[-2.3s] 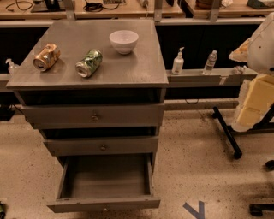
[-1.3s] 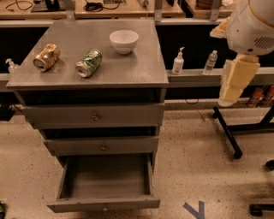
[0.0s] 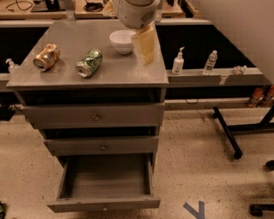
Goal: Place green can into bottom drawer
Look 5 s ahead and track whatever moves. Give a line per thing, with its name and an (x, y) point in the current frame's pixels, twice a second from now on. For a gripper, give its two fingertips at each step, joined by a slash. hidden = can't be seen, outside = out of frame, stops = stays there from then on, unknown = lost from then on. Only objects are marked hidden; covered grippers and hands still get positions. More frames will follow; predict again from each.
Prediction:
green can: (89, 63) (89, 63) (89, 63) (89, 63) (89, 63) (86, 62) (91, 58) (101, 52) (110, 45) (105, 55) (99, 65)
robot gripper: (103, 14)/(148, 66) (83, 21)/(131, 66) (61, 33)/(111, 70) (59, 47)/(100, 72) (60, 57)/(97, 75) (68, 63)/(93, 73) (77, 60)/(98, 70) (85, 52)/(107, 65) (94, 44)/(117, 61) (88, 52)/(110, 72) (83, 61)/(104, 82)

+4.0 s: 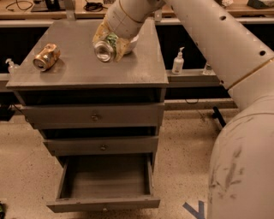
green can: (110, 45) (105, 55) (99, 65) (99, 74) (107, 91) (128, 123) (135, 135) (134, 141) (132, 154) (131, 163) (132, 167)
robot gripper: (94, 44)/(117, 61) (88, 52)/(110, 72) (83, 61)/(104, 82) (82, 69)/(103, 91) (95, 87)/(110, 108) (118, 120)/(130, 138) (126, 133)/(137, 150) (127, 140)/(137, 155) (125, 154)/(137, 165) (124, 164)/(136, 173) (125, 168)/(136, 178)

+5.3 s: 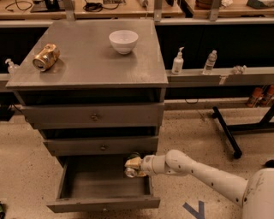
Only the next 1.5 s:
green can: (133, 165) (130, 169) (127, 171) (125, 173)
robot gripper: (125, 165)/(136, 176) (123, 169)/(134, 178) (121, 171)/(132, 180) (120, 172)/(130, 181)

